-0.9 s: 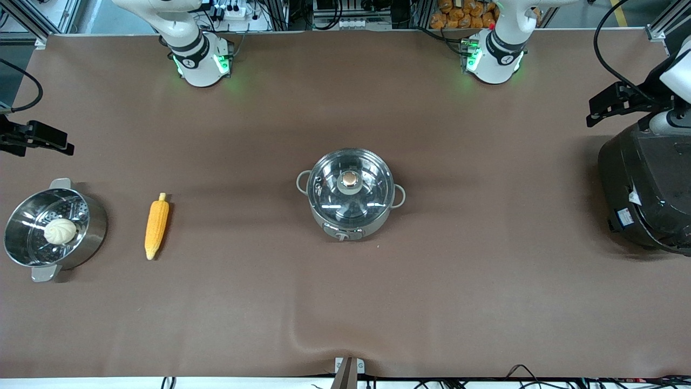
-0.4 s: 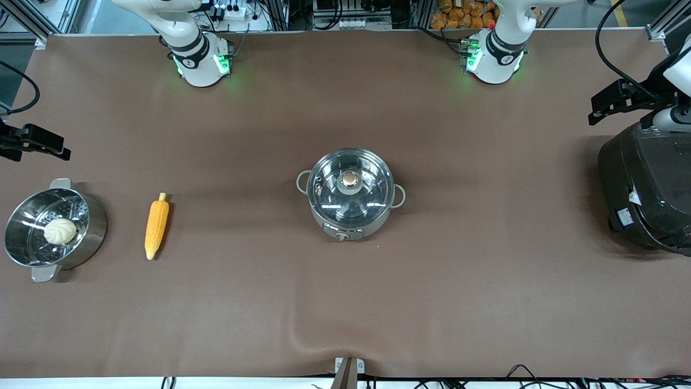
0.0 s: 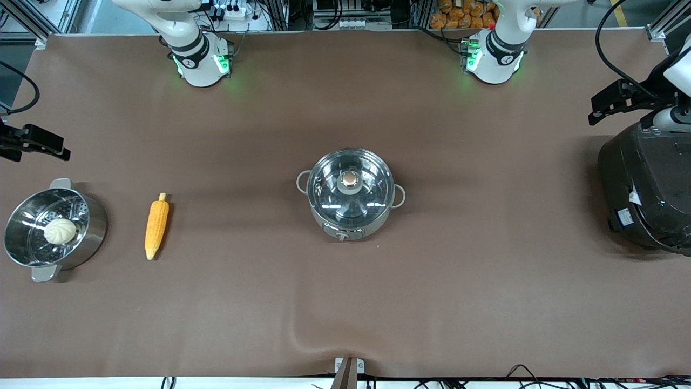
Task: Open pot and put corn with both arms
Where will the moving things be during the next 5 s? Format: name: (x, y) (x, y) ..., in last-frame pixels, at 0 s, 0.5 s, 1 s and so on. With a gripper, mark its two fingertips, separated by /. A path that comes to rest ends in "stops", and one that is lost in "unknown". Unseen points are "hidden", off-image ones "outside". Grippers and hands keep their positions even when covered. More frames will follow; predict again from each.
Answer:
yellow corn cob: (157, 226) (157, 226) (157, 226) (157, 226) (157, 226) (157, 226) (157, 226) (156, 226) (149, 222) (159, 220) (192, 218)
glass pot lid with knob: (350, 187) (350, 187) (350, 187) (350, 187) (350, 187) (350, 187) (350, 187) (350, 187) (350, 187) (379, 194) (443, 210)
robot's left gripper: (591, 122)/(639, 125) (589, 125)/(636, 128) (579, 140)/(624, 143) (532, 166)/(574, 172) (426, 184)/(465, 183) (346, 178)/(380, 176) (334, 178)/(366, 176) (335, 180)/(366, 178) (340, 181)/(357, 180) (344, 178)/(362, 176) (433, 204)/(452, 197)
robot's right gripper: (22, 157)/(67, 156) (24, 158)/(69, 157) (27, 161)/(72, 159) (45, 180)/(87, 179) (84, 199)/(120, 199) (124, 209)/(155, 208) (132, 222)/(161, 220) (145, 225)/(164, 224) (147, 224)/(158, 222) (150, 220)/(161, 218) (186, 217)/(198, 216)

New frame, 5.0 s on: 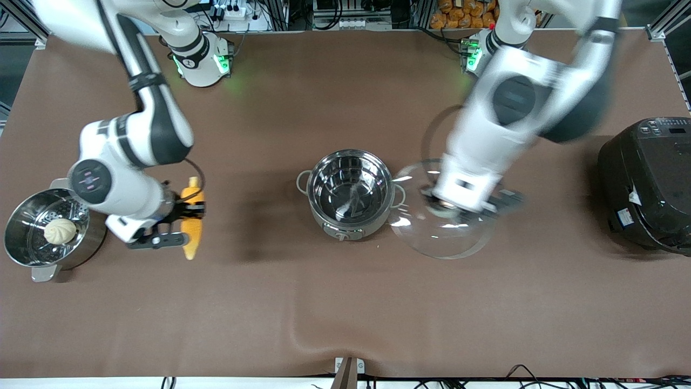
yellow corn cob: (192, 218) (284, 195) (355, 192) (355, 193) (350, 192) stops
glass pot lid with knob: (443, 210) (517, 219) (515, 225) (507, 224) (497, 221) (494, 227) stops
robot's left gripper: (433, 204)/(452, 197) (524, 220)/(543, 214) (515, 225)/(532, 221) (503, 223)/(520, 219) (494, 217)/(509, 214) (491, 226)/(506, 223) (494, 225)/(523, 218) (536, 189)/(572, 184) (569, 146)/(614, 147) (594, 122)/(644, 124) (592, 116)/(641, 119)
robot's right gripper: (186, 217)/(198, 216) (280, 190)/(292, 190) (352, 188)/(363, 190) (344, 189)/(366, 191) (289, 198)/(323, 200) (166, 207)/(207, 208) (63, 171)/(107, 174) (27, 168)/(68, 168) (26, 164)/(68, 165) (29, 161)/(73, 161) (24, 159)/(69, 159)

